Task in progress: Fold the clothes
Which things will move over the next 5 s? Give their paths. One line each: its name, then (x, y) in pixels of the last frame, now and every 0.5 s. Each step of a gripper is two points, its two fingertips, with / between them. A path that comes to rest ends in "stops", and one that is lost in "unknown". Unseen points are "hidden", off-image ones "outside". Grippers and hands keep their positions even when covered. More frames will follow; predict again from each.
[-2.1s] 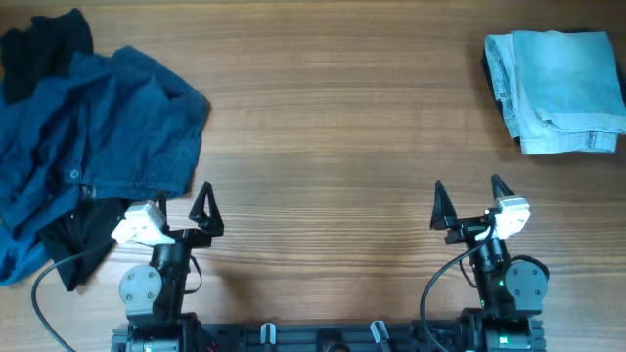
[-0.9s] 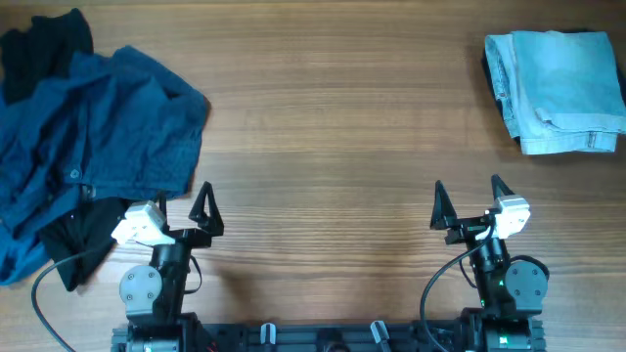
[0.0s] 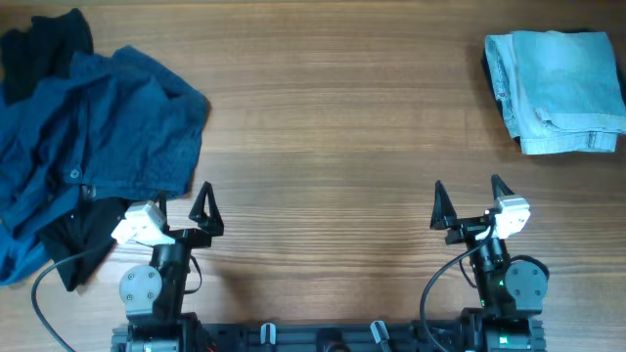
dark blue shorts: (102, 139) (102, 139) (102, 139) (102, 139) (102, 139) (102, 139) (102, 139) (103, 136) (105, 130) (173, 124) (286, 117)
robot's left gripper: (162, 189)/(206, 184) (164, 186)/(208, 182) (167, 157)/(211, 151) (156, 104)/(202, 89) (125, 173)/(168, 145) (69, 187)/(101, 145) (145, 189)/(177, 174) (174, 172)/(174, 172) (174, 147)/(174, 147) (321, 76)/(322, 76) (297, 124)/(345, 123)
robot's right gripper: (440, 183)/(491, 176) (441, 182)/(492, 175) (436, 182)/(488, 168) (427, 107)/(474, 93) (381, 115)/(408, 123) (247, 158)/(282, 145) (351, 121)/(388, 122) (370, 99)/(406, 104) (373, 96)/(409, 101) (448, 45)/(484, 60) (463, 77)/(497, 93)

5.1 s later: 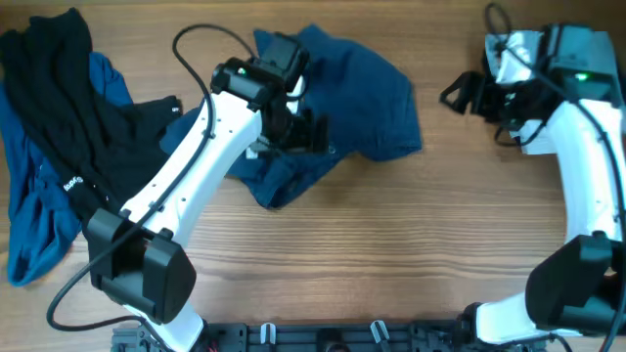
dark blue shorts: (308, 115) (307, 111) (306, 109) (308, 108) (330, 128) (359, 165) (364, 155) (350, 138) (335, 121) stops
robot's left gripper: (278, 149)/(326, 147) (258, 226)/(300, 217) (259, 193)/(274, 188) (259, 167)/(259, 167) (236, 63)/(236, 63) (179, 126)/(179, 126) (246, 51)/(246, 51) (223, 44)/(269, 30) (244, 142)/(294, 136) (246, 136)/(295, 132) (214, 157)/(259, 145)
robot's right gripper: (441, 99)/(476, 110) (402, 123)/(437, 126) (390, 128)/(424, 128) (395, 143)/(406, 145) (495, 82)/(495, 82) (537, 139)/(537, 139) (455, 45)/(455, 45) (407, 40)/(449, 48) (408, 149)/(447, 162) (428, 161)/(461, 181) (380, 129)/(417, 136)

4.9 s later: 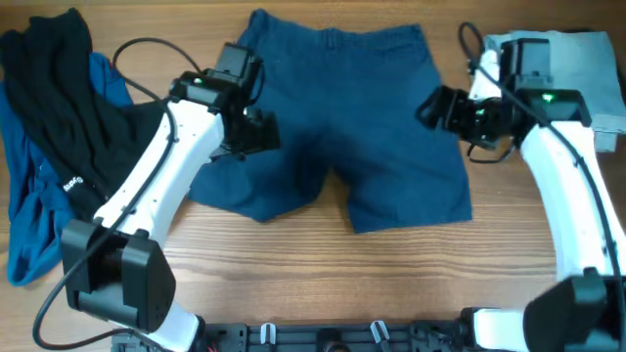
dark blue shorts: (337, 120) (335, 120) (334, 131) (335, 133) (328, 121) (321, 103) (328, 106) (340, 115) (348, 116) stops
robot's left gripper: (223, 152)/(271, 143) (219, 179)/(219, 179) (217, 166)/(217, 166) (185, 121)/(207, 111) (172, 116)/(211, 101) (172, 126)/(211, 111) stops
robot's right gripper: (415, 115)/(453, 128) (316, 187)/(316, 187) (328, 204)/(328, 204) (352, 137)/(380, 136) (383, 128)/(384, 128) (378, 79)/(386, 75) (381, 152)/(400, 157) (417, 180)/(418, 180) (384, 154)/(410, 157) (353, 199)/(366, 202) (362, 180)/(373, 182)

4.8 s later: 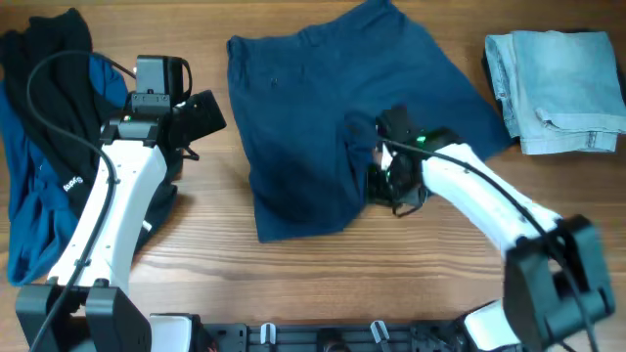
dark blue shorts: (352, 116) (352, 116) (352, 117) (346, 128) (340, 139) (338, 144) (338, 144) (343, 150) (345, 154) stops
robot's left gripper: (171, 127)/(213, 111) (171, 129)/(213, 114) (171, 133)/(213, 118) (171, 136)/(213, 121) (171, 136)/(213, 121) (171, 136)/(213, 120) (171, 136)/(213, 121) (171, 136)/(213, 121) (171, 136)/(213, 121) (171, 131)/(213, 115) (166, 110)/(211, 95)
robot's right gripper: (373, 204)/(373, 204) (360, 197)/(375, 199) (376, 194)/(377, 195) (359, 163)/(374, 163) (332, 200)/(333, 199) (336, 167)/(336, 167) (333, 201)/(345, 199) (335, 229)/(337, 229) (358, 211)/(366, 214) (370, 180)/(382, 181) (358, 174)/(371, 175)

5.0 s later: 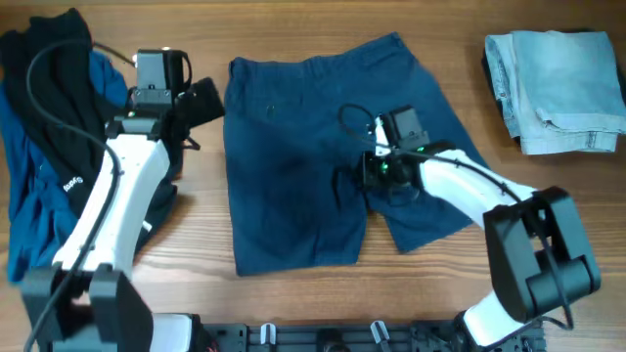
dark blue shorts: (344, 156) (344, 156) (325, 156) (312, 160) (309, 171) (360, 144) (364, 140) (367, 137) (367, 137) (367, 137) (350, 124)
robot's left gripper: (166, 110)/(211, 95) (213, 95)/(250, 93) (219, 106)/(219, 106) (193, 126)/(193, 126) (159, 147)/(190, 115) (140, 118)/(177, 87) (155, 108)/(198, 93) (149, 110)/(189, 94) (201, 127)/(238, 124) (235, 136)/(235, 136) (201, 149)/(202, 149)
robot's right gripper: (358, 174)/(371, 175) (369, 149)/(404, 147) (378, 148)/(410, 152) (389, 188)/(389, 188) (381, 160)/(381, 160) (419, 92)/(430, 96) (353, 165)/(390, 160) (341, 272)/(374, 261) (347, 278)/(377, 272) (349, 275)/(368, 273) (368, 234)/(369, 234)

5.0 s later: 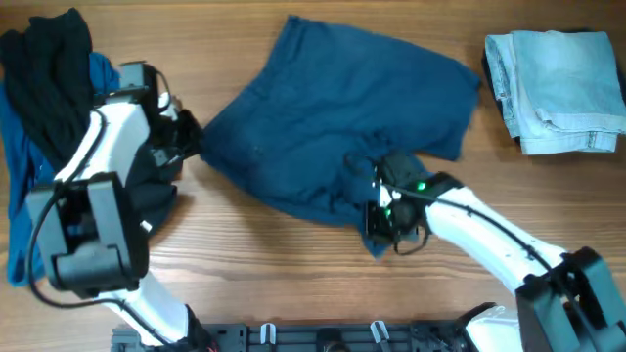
dark blue shorts: (350, 124) (342, 112) (323, 120) (306, 119) (300, 115) (300, 116) (300, 116) (301, 117) (304, 119) (296, 124) (292, 112)
robot's left gripper: (201, 149)/(202, 149) (197, 129)/(197, 129) (176, 141)/(176, 141) (181, 67)/(181, 67) (188, 63)/(188, 62) (189, 73)/(189, 73) (189, 79)/(189, 79) (188, 75)/(188, 75) (169, 121)/(169, 120) (166, 97)/(166, 97) (184, 27)/(185, 26)
robot's right gripper: (368, 234)/(369, 234) (391, 204)/(392, 204) (415, 187)/(415, 187) (411, 84)/(411, 84) (368, 140)/(392, 136) (373, 143)/(386, 134) (366, 154)/(378, 140) (371, 147)/(371, 146) (396, 153)/(396, 153) (387, 101)/(388, 101) (394, 57)/(395, 56)

